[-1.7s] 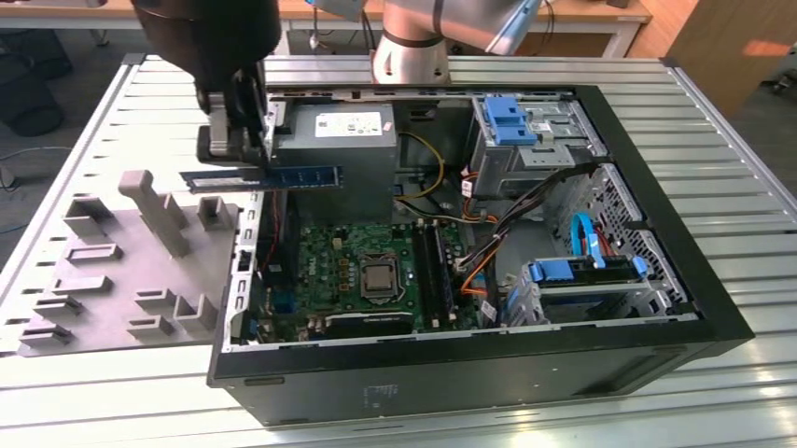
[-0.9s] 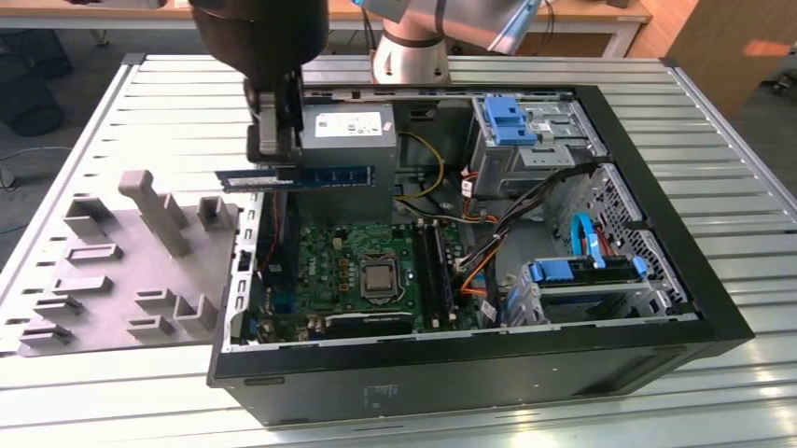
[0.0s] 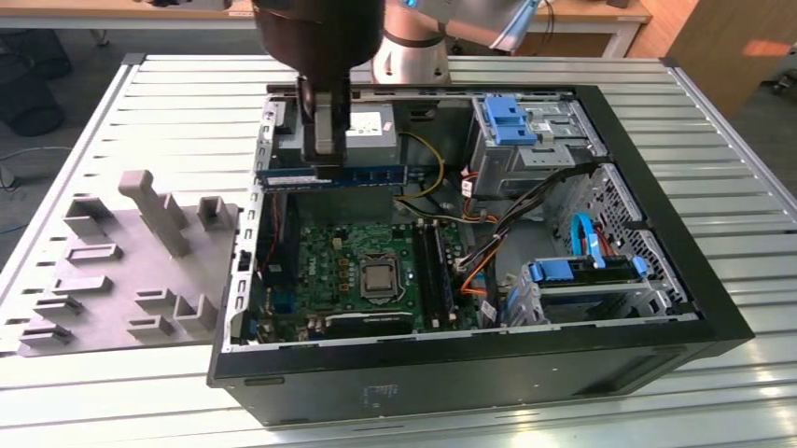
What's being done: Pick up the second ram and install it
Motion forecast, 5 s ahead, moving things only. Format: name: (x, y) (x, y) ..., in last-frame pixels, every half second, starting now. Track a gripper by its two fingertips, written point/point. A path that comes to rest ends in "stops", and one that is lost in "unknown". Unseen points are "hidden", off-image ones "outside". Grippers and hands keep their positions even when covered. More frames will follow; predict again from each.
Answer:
blue RAM stick: (331, 177) (353, 177) (370, 177) (382, 177) (383, 180) (384, 183) (385, 186) (386, 189) (386, 191) stops
black robot gripper: (329, 172)/(331, 167) (354, 172)/(355, 167) (372, 172)/(372, 167) (385, 173)/(385, 168) (386, 176)/(386, 171) (388, 179)/(388, 174) (389, 182)/(389, 177) (390, 186)/(390, 181) (390, 189)/(390, 184) stops

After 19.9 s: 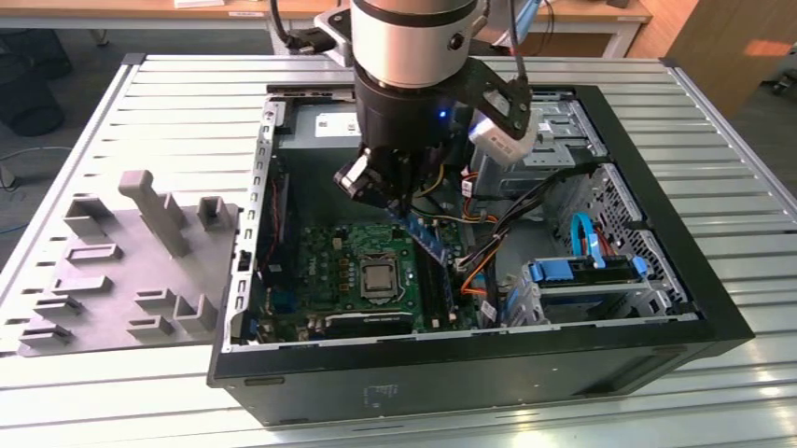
blue RAM stick: (406, 219) (407, 220) (407, 221) (408, 223) (408, 224) (408, 225) (409, 227) (409, 229) (409, 231) stops

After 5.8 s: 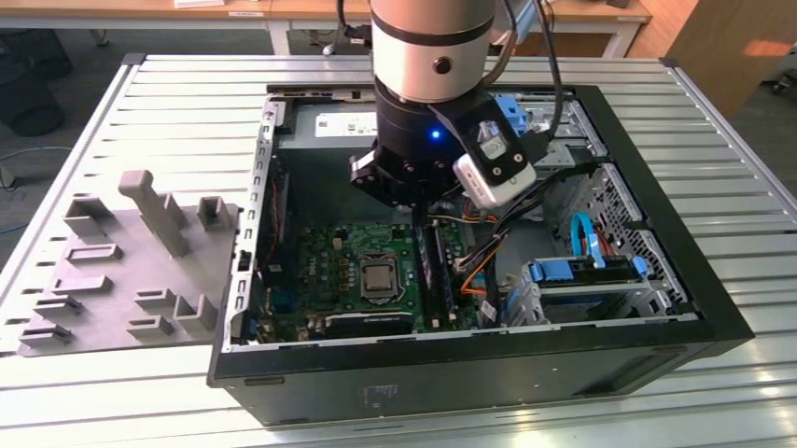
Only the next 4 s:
blue RAM stick: (422, 235) (425, 242) (426, 245) stops
black robot gripper: (416, 223)/(423, 221) (419, 230)/(427, 229) (421, 233)/(428, 231) stops

